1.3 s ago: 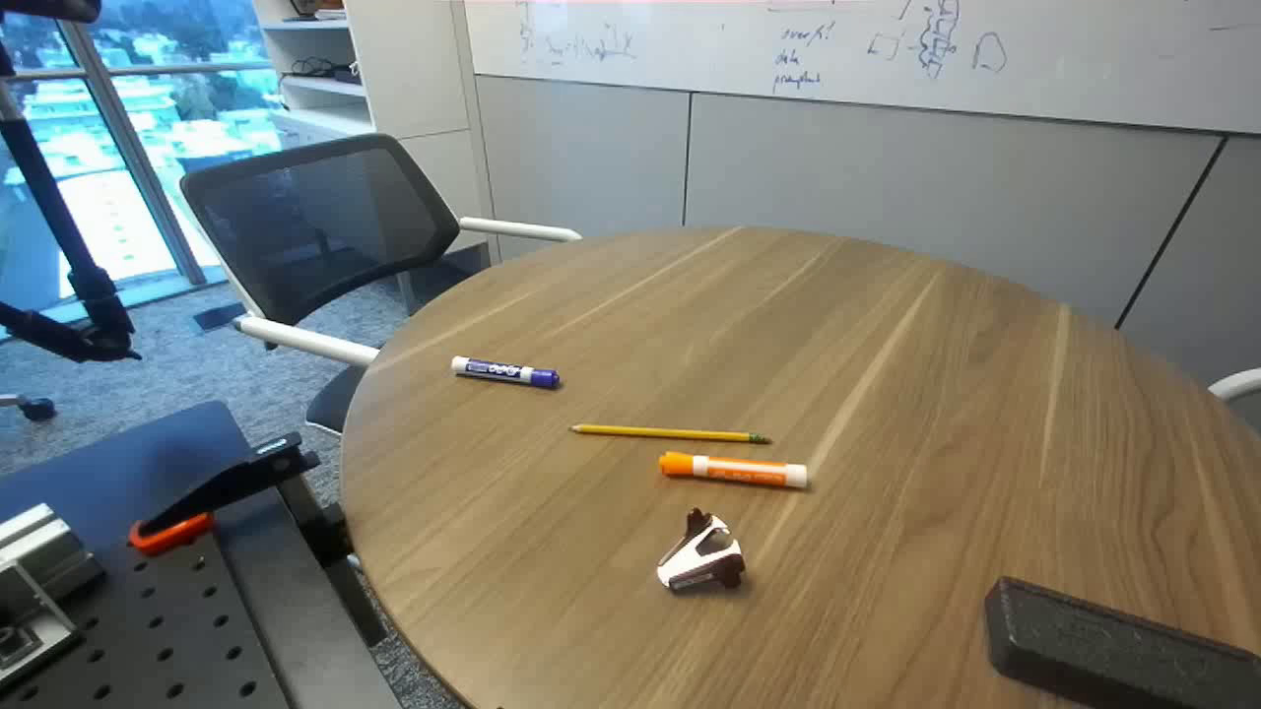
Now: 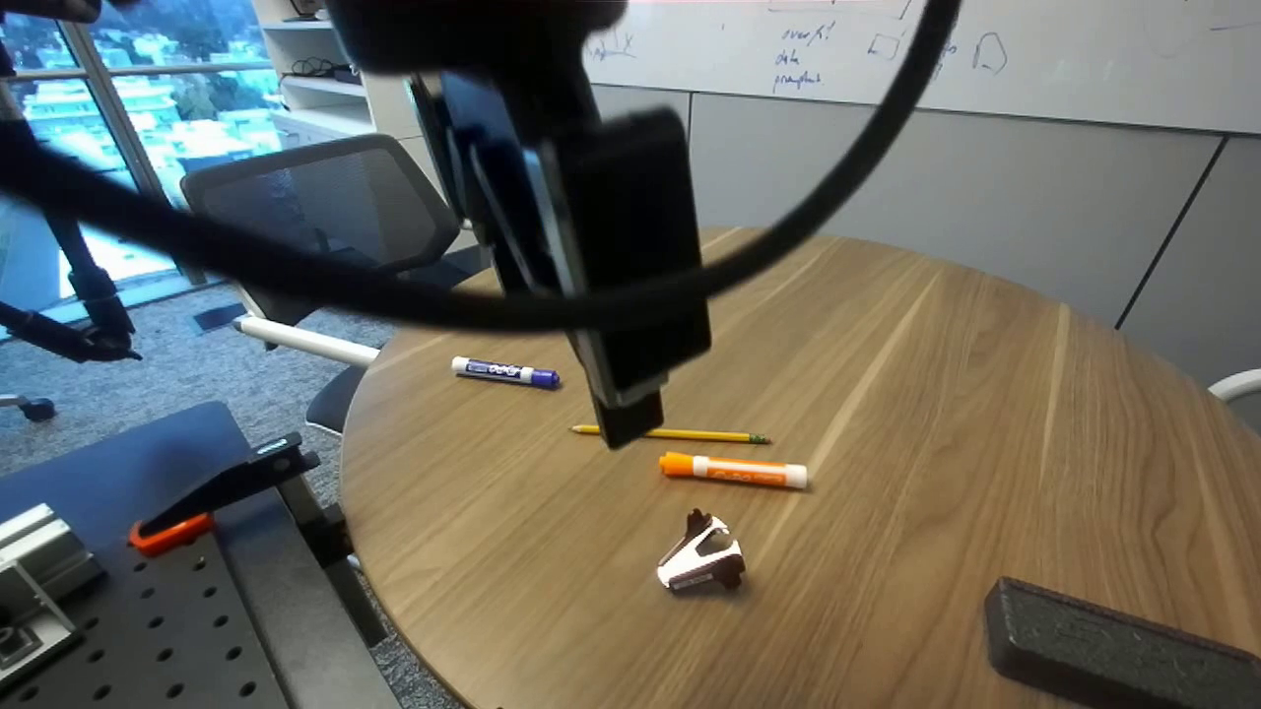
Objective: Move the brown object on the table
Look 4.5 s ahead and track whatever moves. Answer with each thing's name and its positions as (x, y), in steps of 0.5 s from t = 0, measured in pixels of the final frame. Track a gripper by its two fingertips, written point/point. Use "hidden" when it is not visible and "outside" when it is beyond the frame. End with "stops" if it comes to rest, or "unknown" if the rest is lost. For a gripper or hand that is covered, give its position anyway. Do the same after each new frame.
brown and white staple remover: (701, 553) (701, 553) (701, 553) (698, 553) (678, 549) (640, 532) (527, 462) (447, 404) (472, 434) (477, 435)
gripper: (618, 438)/(534, 330) (723, 575)/(639, 466) (723, 628)/(651, 530) (718, 614)/(662, 534) (734, 569)/(712, 540) (653, 573)/(631, 548) (480, 501)/(460, 483) (473, 408)/(455, 396) (497, 436)/(480, 425) (502, 462)/(459, 434)

